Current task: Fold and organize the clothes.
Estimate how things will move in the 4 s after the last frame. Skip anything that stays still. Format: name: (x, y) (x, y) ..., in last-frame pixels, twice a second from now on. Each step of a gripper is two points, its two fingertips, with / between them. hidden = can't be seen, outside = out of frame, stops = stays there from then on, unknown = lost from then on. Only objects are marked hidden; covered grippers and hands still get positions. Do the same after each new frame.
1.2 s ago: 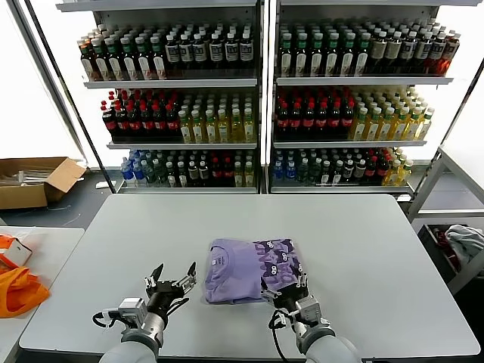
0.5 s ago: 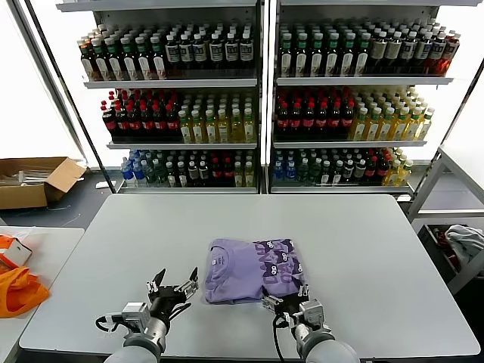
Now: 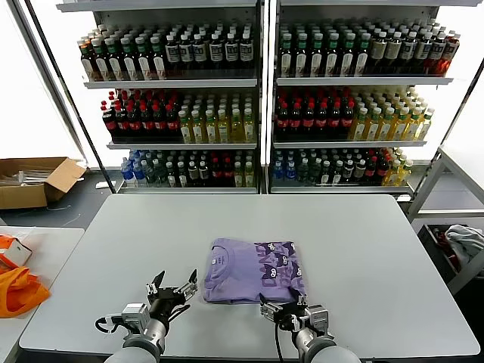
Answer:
robot's left gripper: (166, 271)/(197, 269) (165, 273)/(195, 272) (159, 272)/(190, 270) (161, 273)/(191, 270) (159, 265)/(190, 263) (153, 253)/(185, 251) (151, 252)/(184, 252) (147, 248)/(181, 249) (149, 251)/(182, 253)
robot's right gripper: (288, 292)/(259, 299) (281, 265)/(252, 271) (266, 250)/(238, 254) (261, 257)/(234, 263) (276, 237)/(248, 243) (330, 243)/(300, 247) (348, 251)/(317, 252) (350, 255)/(318, 257) (349, 255)/(318, 256)

